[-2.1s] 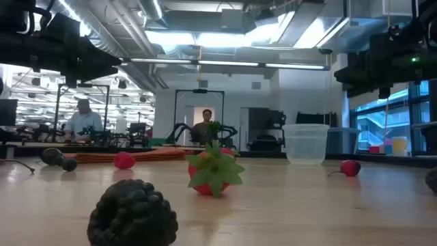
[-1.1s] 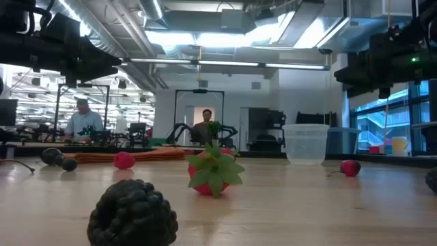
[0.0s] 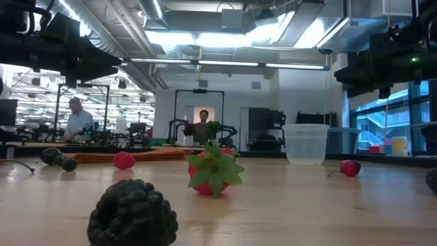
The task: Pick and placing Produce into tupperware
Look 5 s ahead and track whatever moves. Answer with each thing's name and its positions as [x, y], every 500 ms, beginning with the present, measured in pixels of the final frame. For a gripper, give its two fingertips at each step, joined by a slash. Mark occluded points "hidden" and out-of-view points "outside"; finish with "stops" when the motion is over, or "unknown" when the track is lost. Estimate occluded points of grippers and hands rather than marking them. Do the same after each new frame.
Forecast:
red cherry: [350, 168] [350, 168] [350, 168] [350, 168] [350, 168] [350, 168] [350, 168] [349, 167] [349, 167] [349, 168] [334, 148]
robot's right gripper: [334, 75]/[336, 79] [334, 73]/[336, 76] [334, 71]/[336, 76] [334, 63]/[337, 73] [327, 29]/[325, 42] [324, 67]/[311, 74] [346, 128]/[326, 129] [356, 163]/[334, 160] [360, 179]/[338, 174] [356, 179]/[340, 175] [345, 167]/[337, 165]

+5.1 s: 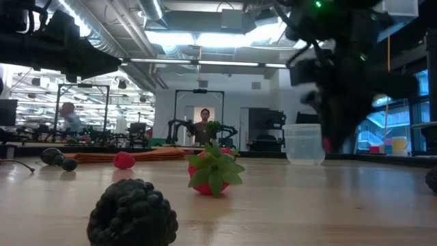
red cherry: [330, 144] [319, 136] [308, 129] [305, 140] [306, 150] [306, 152] [307, 154] [308, 158] stops
robot's right gripper: [330, 149]/[324, 148] [292, 87]/[293, 88] [300, 109]/[302, 110] [303, 129]/[305, 128] [303, 138]/[305, 138] [303, 138]/[305, 138] [302, 138]/[306, 137] [297, 117]/[301, 118] [306, 52]/[299, 61] [337, 72]/[313, 78] [368, 113]/[329, 117]

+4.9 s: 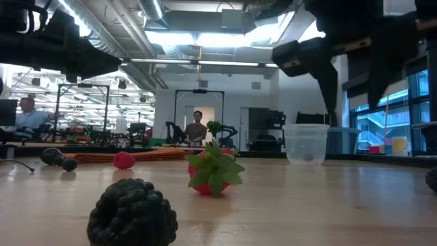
blackberry: [436, 181] [436, 181] [436, 181] [436, 180] [376, 147] [337, 127] [304, 110] [301, 136] [300, 151] stops
robot's right gripper: [369, 109]/[331, 113] [417, 114]/[362, 120] outside/[421, 183] outside/[436, 200] [398, 170]/[373, 166] [296, 91]/[296, 93] [298, 111]/[303, 112] [298, 140]/[303, 140] stops

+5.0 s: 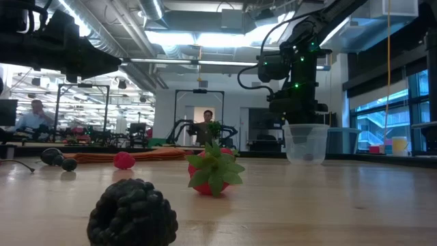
red strawberry: [226, 155] [226, 155] [226, 155] [226, 155] [226, 155] [226, 155] [226, 155] [226, 155] [226, 156] [219, 127] [226, 95]
robot's right gripper: [296, 143]/[301, 142] [295, 143]/[303, 142] [270, 96]/[278, 97] [233, 79]/[226, 78] [237, 126]/[226, 117] [236, 146]/[225, 134] [237, 157]/[228, 147] [235, 156]/[230, 150] [235, 167]/[233, 164] [235, 164]/[235, 164] [237, 90]/[237, 90]

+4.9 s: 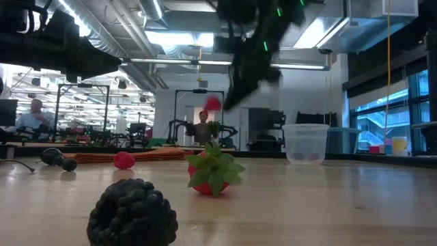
red strawberry: [213, 104] [277, 60] [304, 120] [301, 141] [301, 142] [302, 156] stops
robot's right gripper: [226, 109]/[226, 109] [290, 62]/[290, 62] [316, 119]/[316, 119] [313, 140]/[313, 140] [312, 140]/[312, 140] [311, 140]/[312, 139] [277, 97]/[280, 99] [203, 40]/[204, 45] [206, 90]/[207, 95] [221, 102]/[210, 106] [220, 148]/[206, 143]

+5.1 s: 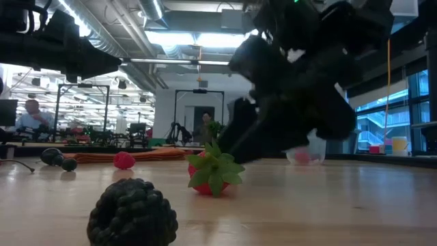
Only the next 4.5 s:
red raspberry: hidden hidden hidden [228, 114] [278, 59] [298, 79] [300, 122] [302, 146] [303, 149] [301, 154]
robot's right gripper: [224, 164]/[209, 157] [225, 183]/[213, 175] [222, 182]/[216, 178] [217, 106]/[217, 109] [277, 52]/[280, 57] [300, 80]/[304, 82] [299, 120]/[303, 121] [301, 141]/[305, 141] [300, 146]/[305, 146] [298, 143]/[304, 143]

